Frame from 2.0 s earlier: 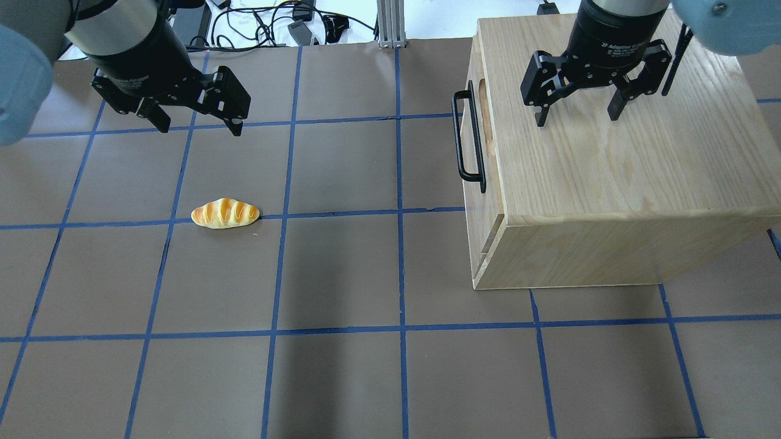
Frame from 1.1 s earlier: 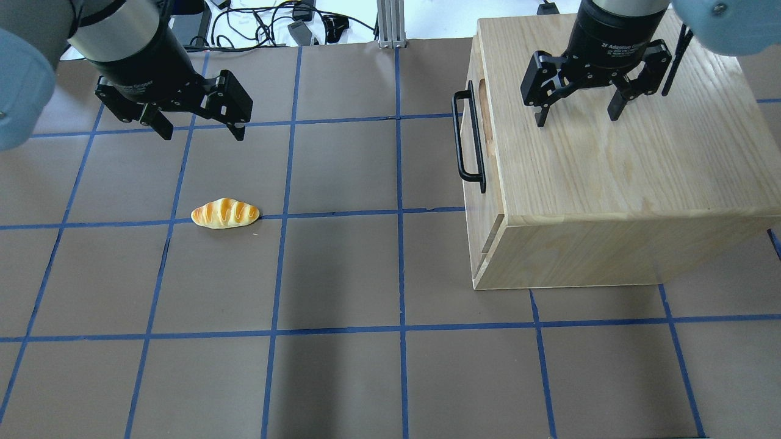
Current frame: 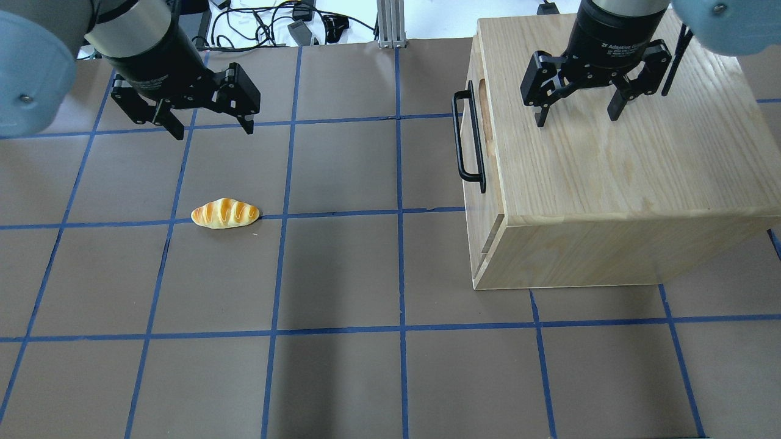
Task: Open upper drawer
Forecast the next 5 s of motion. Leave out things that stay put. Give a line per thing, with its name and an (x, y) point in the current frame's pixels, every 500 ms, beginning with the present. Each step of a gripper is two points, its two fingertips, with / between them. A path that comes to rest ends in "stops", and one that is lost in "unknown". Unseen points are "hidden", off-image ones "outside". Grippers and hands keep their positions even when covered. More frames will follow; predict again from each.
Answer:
wooden drawer with black handle: (574, 143) (574, 143) (574, 143) (574, 143) (574, 143) (574, 143) (574, 143) (574, 143) (568, 143) (558, 143) (549, 144)
robot's left gripper: (184, 134)/(248, 129) (268, 122)/(323, 109) (365, 134)/(417, 115) (408, 142)/(459, 120) (415, 151)/(465, 129) (417, 155)/(466, 135) (421, 159)/(470, 140) (421, 159)/(470, 141) (416, 155)/(465, 139) (409, 155)/(458, 141) (391, 149)/(440, 138)

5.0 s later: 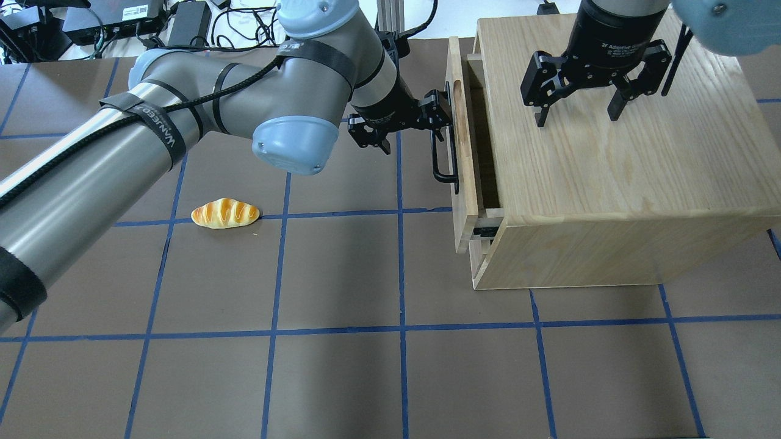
wooden drawer with black handle: (548, 144) (529, 144) (509, 145) (492, 145) (479, 146) (466, 146) (453, 146) (442, 146) stops
robot's left gripper: (390, 149)/(438, 137) (365, 142)/(413, 129) (346, 142)/(394, 128) (336, 148)/(383, 134) (321, 146)/(368, 133) (308, 148)/(355, 134) (295, 149)/(342, 136) (284, 150)/(330, 136) (271, 147)/(318, 131) (230, 129)/(282, 115) (154, 111)/(222, 103)

